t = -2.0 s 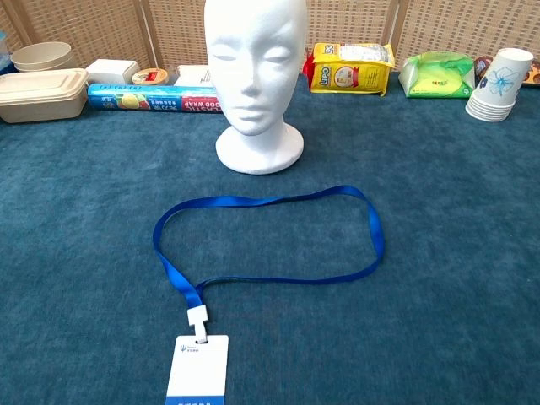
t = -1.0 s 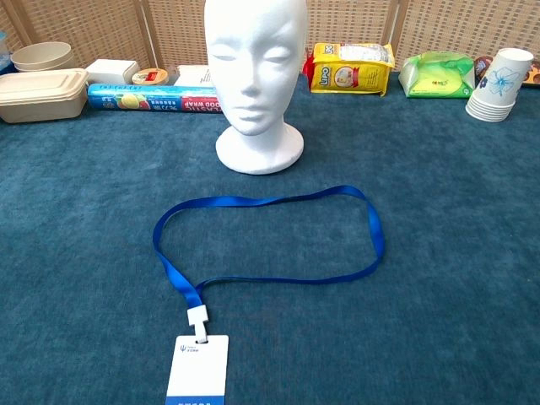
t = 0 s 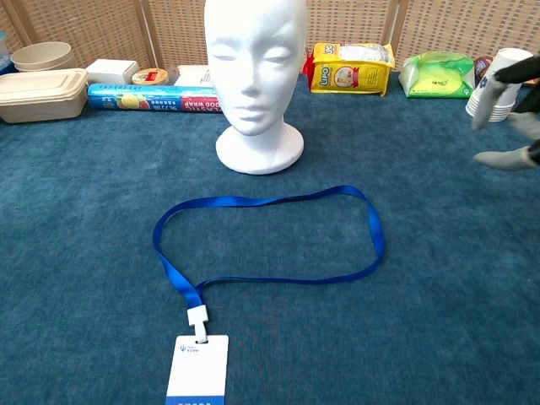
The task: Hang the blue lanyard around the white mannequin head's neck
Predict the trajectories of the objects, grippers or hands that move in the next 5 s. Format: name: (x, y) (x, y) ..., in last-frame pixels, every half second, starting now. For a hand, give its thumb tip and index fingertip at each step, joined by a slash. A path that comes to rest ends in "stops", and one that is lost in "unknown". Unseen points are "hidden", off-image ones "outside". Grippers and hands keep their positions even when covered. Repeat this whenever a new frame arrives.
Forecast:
right robot hand: (476, 158)/(478, 127) (394, 187)/(397, 160) (366, 202)/(373, 176) (358, 208)/(368, 182) (358, 212)/(364, 187) (371, 212)/(381, 194) (370, 208)/(379, 193) (366, 208)/(374, 193) (364, 210)/(372, 195) (367, 211)/(374, 198) (364, 214)/(369, 202)

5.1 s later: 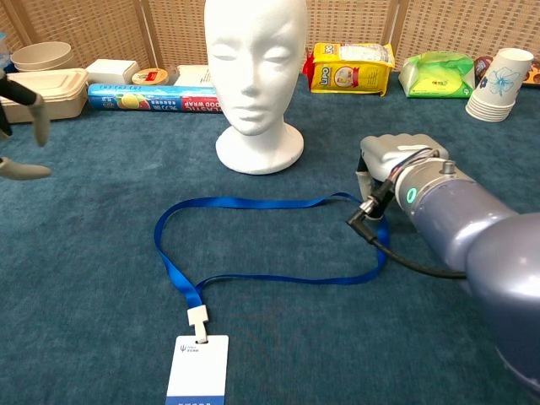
blue lanyard with badge: (247, 286) (248, 288) (249, 288) (251, 287) (253, 287) (255, 286) (258, 286) (255, 283) (241, 260) (218, 189) (201, 117)
left robot hand: (49, 172)/(41, 143) (127, 193)/(119, 167) (167, 206)/(156, 187) (179, 213)/(165, 199) (189, 214)/(174, 204) (197, 211)/(180, 204) (195, 208)/(180, 206) (188, 201)/(172, 199) (165, 169)/(147, 168) (128, 86)/(107, 86) (109, 15)/(88, 14)
right robot hand: (364, 214)/(368, 202) (367, 214)/(373, 206) (374, 213)/(381, 206) (379, 214)/(385, 207) (384, 213)/(392, 206) (390, 211)/(397, 204) (393, 211)/(401, 205) (390, 205)/(397, 199) (370, 174)/(380, 168) (364, 84)/(376, 79) (376, 0)/(388, 0)

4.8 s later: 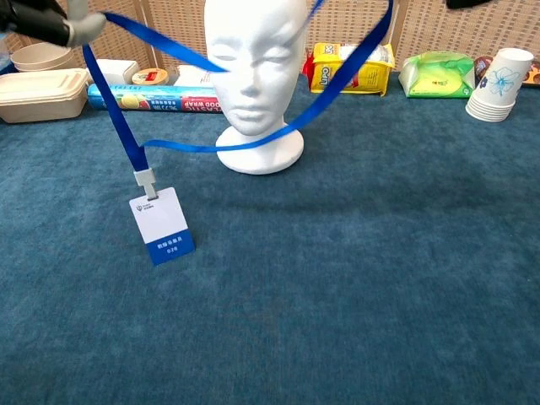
blue lanyard with badge: (204, 126) (196, 104) (192, 88) (199, 80) (205, 72) (203, 62) (207, 56) (225, 67) (243, 86) (249, 152) (248, 152)
left robot hand: (102, 19)/(79, 19) (120, 7)/(101, 7) (143, 0)/(127, 0) (161, 0)/(148, 0) (157, 0)/(145, 0) (139, 0)/(128, 0) (133, 0)/(125, 0) (143, 0)/(145, 0) (152, 0)/(164, 0) outside outside

